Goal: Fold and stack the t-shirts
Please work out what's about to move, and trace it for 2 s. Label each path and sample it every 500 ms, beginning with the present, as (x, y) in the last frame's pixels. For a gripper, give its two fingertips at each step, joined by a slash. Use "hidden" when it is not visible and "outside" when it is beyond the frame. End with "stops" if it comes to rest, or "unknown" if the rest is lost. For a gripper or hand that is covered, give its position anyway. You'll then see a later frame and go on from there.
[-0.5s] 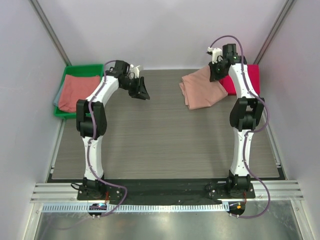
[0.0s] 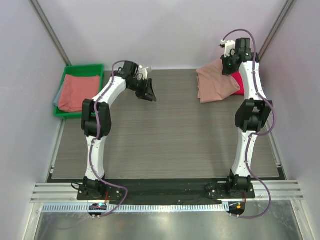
folded dusty-pink t-shirt: (217, 83) (225, 74) (238, 70) (237, 77) (237, 78)
robot's left gripper: (153, 100)/(156, 100) (156, 102)/(160, 102) (157, 103)/(161, 103) (159, 105)/(163, 105) (158, 104)/(164, 104)
robot's right gripper: (224, 73)/(225, 73) (232, 64)/(233, 64) (249, 61)/(250, 61) (247, 72)/(248, 72) (249, 66)/(263, 63)

